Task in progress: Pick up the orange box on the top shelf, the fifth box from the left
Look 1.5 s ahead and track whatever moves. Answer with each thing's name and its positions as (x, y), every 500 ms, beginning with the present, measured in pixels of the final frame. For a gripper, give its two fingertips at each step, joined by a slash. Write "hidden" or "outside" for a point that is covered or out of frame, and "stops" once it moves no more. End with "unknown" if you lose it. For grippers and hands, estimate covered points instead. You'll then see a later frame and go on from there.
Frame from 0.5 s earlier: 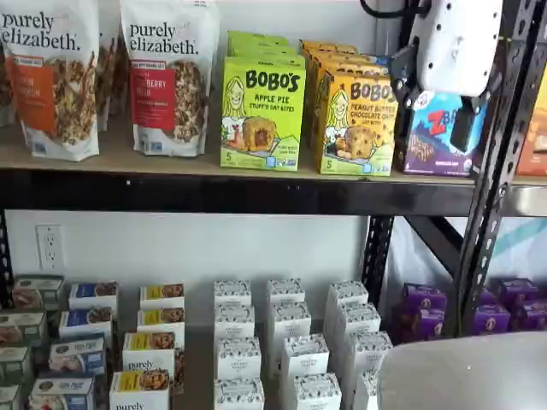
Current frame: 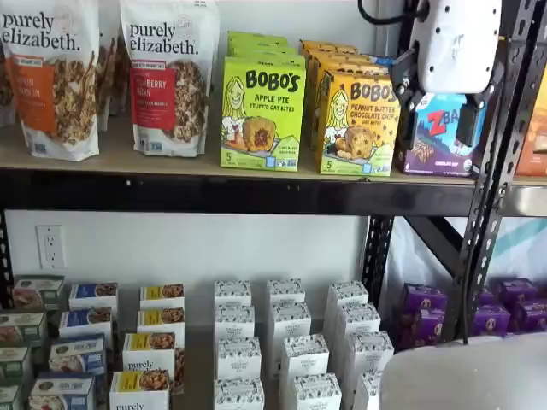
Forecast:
robot gripper: (405, 146)/(465, 143) (394, 129)/(450, 132) (386, 115)/(440, 118) (381, 107)/(433, 107)

